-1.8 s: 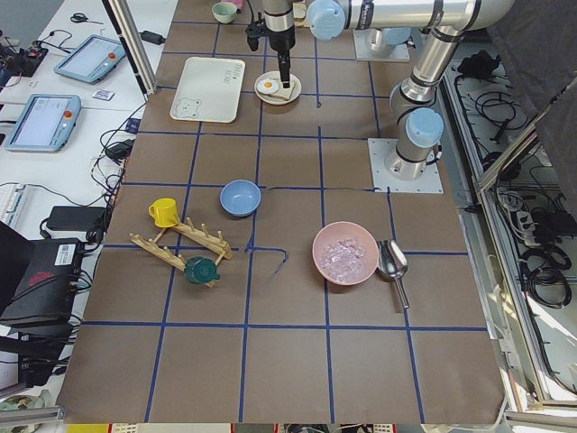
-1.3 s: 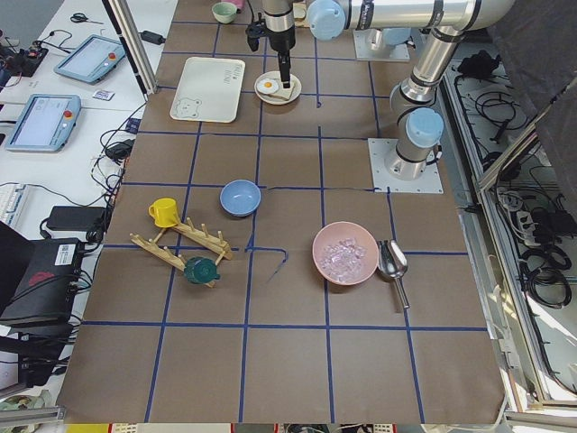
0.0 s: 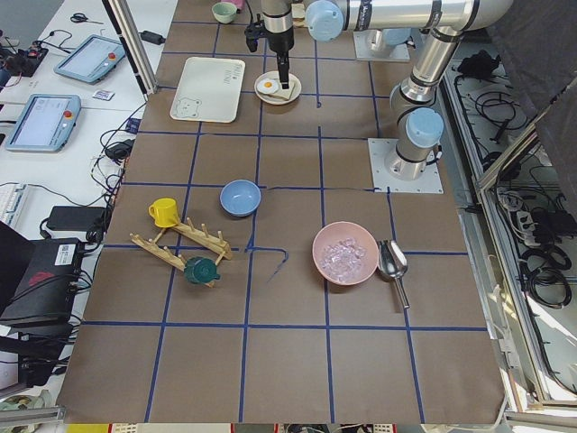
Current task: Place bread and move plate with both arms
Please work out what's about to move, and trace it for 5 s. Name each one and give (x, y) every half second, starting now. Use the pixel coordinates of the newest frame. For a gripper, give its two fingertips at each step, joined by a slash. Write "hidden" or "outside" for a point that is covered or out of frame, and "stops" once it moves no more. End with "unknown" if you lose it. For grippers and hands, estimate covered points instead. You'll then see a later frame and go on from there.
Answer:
robot's right gripper: outside outside outside outside outside outside outside outside (282, 14)/(287, 1) (288, 22)/(293, 9) (292, 24)/(294, 18)

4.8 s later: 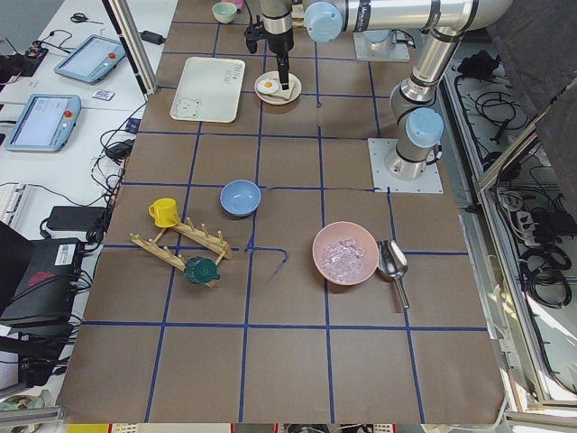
brown-crusted bread slice: (292, 12) (292, 12) (292, 12) (292, 12) (291, 9) (290, 8) hidden hidden (271, 54) (273, 61) (275, 69)
robot's right gripper: (291, 24)/(294, 15) (293, 24)/(294, 20) (293, 23)/(293, 21) (293, 22)/(293, 22) (291, 18)/(291, 18) (285, 8)/(286, 8) (271, 7)/(271, 7) (268, 36)/(268, 35) (271, 61)/(271, 60) (275, 75)/(276, 74) (277, 80)/(278, 79)

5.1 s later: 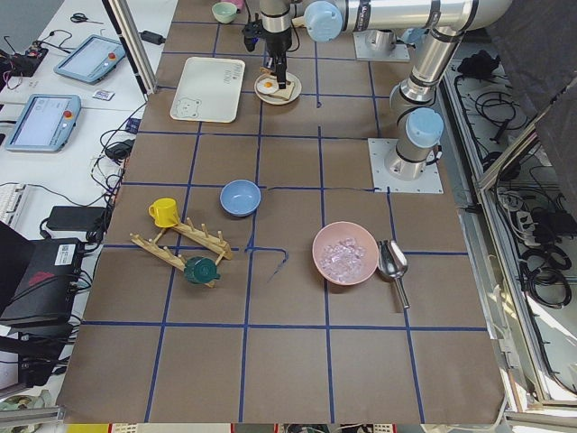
round cream plate: (278, 88) (278, 88) (278, 88) (278, 88) (278, 88) (278, 88) (278, 88) (278, 88) (276, 87) (271, 82) (263, 73)
brown-crusted bread slice: (275, 70) (275, 84) (275, 86) (275, 86) (275, 86) (275, 86) (275, 86) (275, 86) (274, 84) (268, 79) (260, 70)
bread slice with fried egg: (276, 88) (276, 88) (276, 88) (276, 88) (276, 88) (276, 88) (276, 88) (276, 88) (274, 87) (269, 82) (261, 74)
robot's left gripper: (283, 90)/(282, 71) (283, 90)/(282, 71) (283, 90)/(282, 71) (282, 93)/(281, 74) (277, 100)/(275, 81) (270, 103)/(270, 85) (270, 108)/(271, 91) (273, 110)/(274, 99) (273, 109)/(274, 100) (271, 98)/(271, 97) (264, 87)/(264, 86)
robot's right gripper: (277, 80)/(278, 80) (274, 83)/(277, 77) (265, 71)/(272, 58) (265, 28)/(269, 16) outside outside outside outside outside stops

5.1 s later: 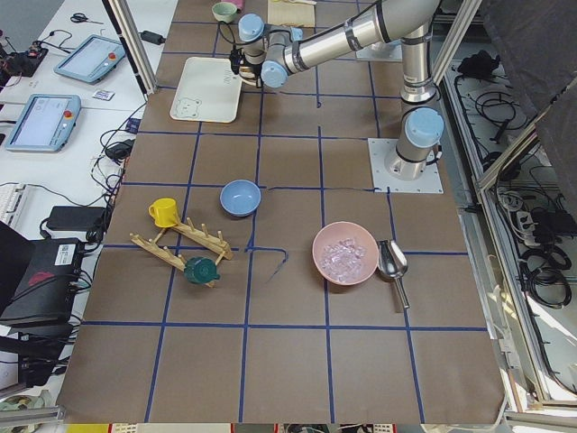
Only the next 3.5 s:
round cream plate: (261, 71) (242, 71) (225, 77) (210, 82) stops
brown-crusted bread slice: (259, 69) (240, 69) (222, 74) (207, 79) stops
bread slice with fried egg: (260, 72) (241, 72) (223, 78) (208, 83) stops
robot's left gripper: (262, 86)/(262, 85) (237, 88)/(237, 87) (215, 94)/(215, 93) (208, 99)/(208, 98) (208, 101)/(208, 88) (217, 90)/(217, 71) (240, 77)/(239, 59) (269, 80)/(267, 62)

